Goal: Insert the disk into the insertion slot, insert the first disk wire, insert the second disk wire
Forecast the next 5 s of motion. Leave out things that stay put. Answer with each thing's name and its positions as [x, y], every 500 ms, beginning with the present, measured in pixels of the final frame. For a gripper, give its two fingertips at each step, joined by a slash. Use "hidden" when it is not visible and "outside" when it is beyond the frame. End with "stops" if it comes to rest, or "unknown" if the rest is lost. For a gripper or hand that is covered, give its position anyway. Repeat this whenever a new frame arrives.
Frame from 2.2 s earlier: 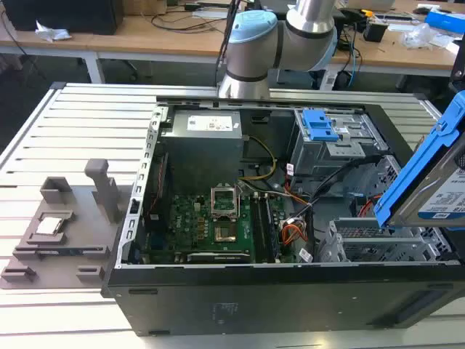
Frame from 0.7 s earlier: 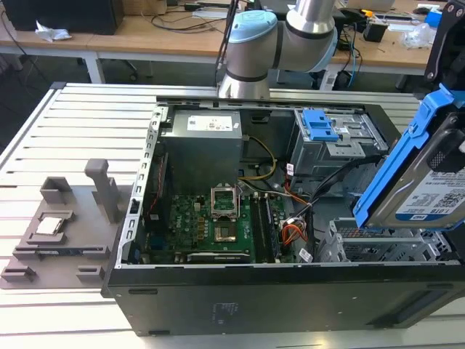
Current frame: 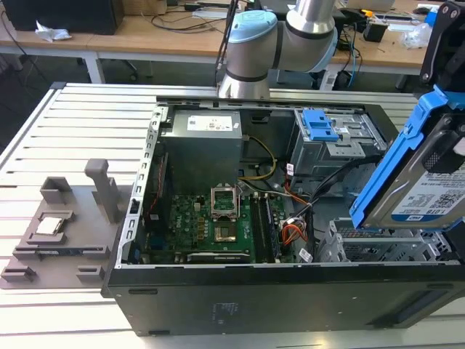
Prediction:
hard disk in blue caddy: [428, 168] [425, 169] [421, 171] [418, 174] [414, 170] [409, 163] [405, 157] [400, 151] [396, 148] [391, 145] [392, 151]
gripper: [421, 143]/[437, 164] [417, 144]/[433, 165] [414, 146]/[430, 167] [411, 149]/[427, 170] [407, 155]/[421, 176] [402, 153]/[416, 173] [398, 145]/[411, 164] [387, 129]/[399, 146] [381, 120]/[391, 136] [376, 120]/[386, 135] [377, 126]/[387, 142]

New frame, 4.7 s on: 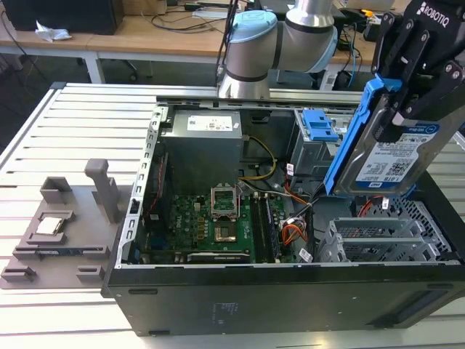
hard disk in blue caddy: [389, 144] [393, 156] [397, 168] [400, 180] [400, 188] [397, 194] [393, 202] [390, 208] [387, 213] [387, 214] [379, 228]
gripper: [375, 122]/[385, 137] [380, 132]/[391, 148] [391, 144]/[402, 160] [393, 155]/[405, 172] [389, 164]/[401, 181] [389, 171]/[401, 188] [385, 177]/[396, 195] [379, 187]/[390, 204] [376, 192]/[386, 209] stops

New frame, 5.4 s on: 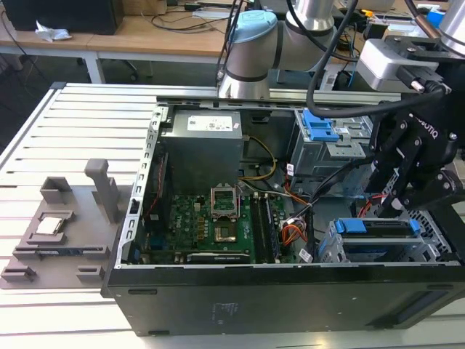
gripper: [374, 190]/[387, 212] [376, 195]/[384, 208] [380, 202]/[380, 202] [380, 202]/[380, 202] [379, 203]/[379, 204] [378, 200]/[378, 200] [382, 193]/[382, 193] [392, 188]/[392, 188] [404, 186]/[404, 187] [403, 185]/[406, 188] [401, 182]/[409, 192]

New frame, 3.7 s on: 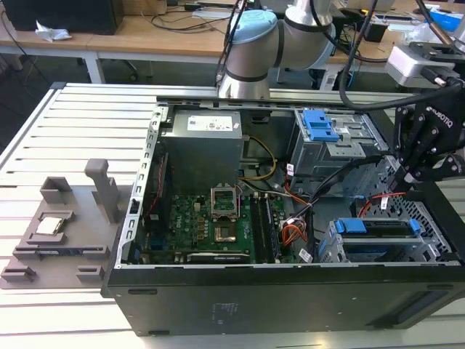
gripper: [399, 186]/[400, 187] [404, 187]/[404, 187] [402, 183]/[407, 190] [404, 182]/[412, 193] [408, 186]/[417, 197] [410, 188]/[419, 198] [409, 182]/[419, 192] [410, 185]/[419, 194] [410, 189]/[421, 198] [411, 189]/[421, 199] [414, 193]/[418, 196]

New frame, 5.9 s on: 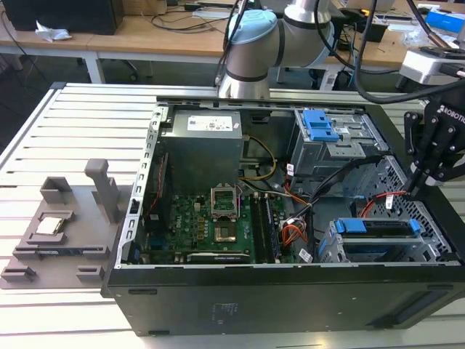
red disk wire with black connector: [388, 196] [385, 198] [382, 200] [379, 202] [376, 204] [375, 205] stops
gripper: [417, 190]/[420, 193] [394, 191]/[397, 194] [390, 195]/[393, 198] [393, 200]/[396, 203] [395, 204]/[398, 208] [395, 208]/[398, 211] [397, 212]/[400, 215] [397, 212]/[400, 215] [397, 213]/[400, 216] [398, 215]/[402, 219] [399, 218]/[403, 222]

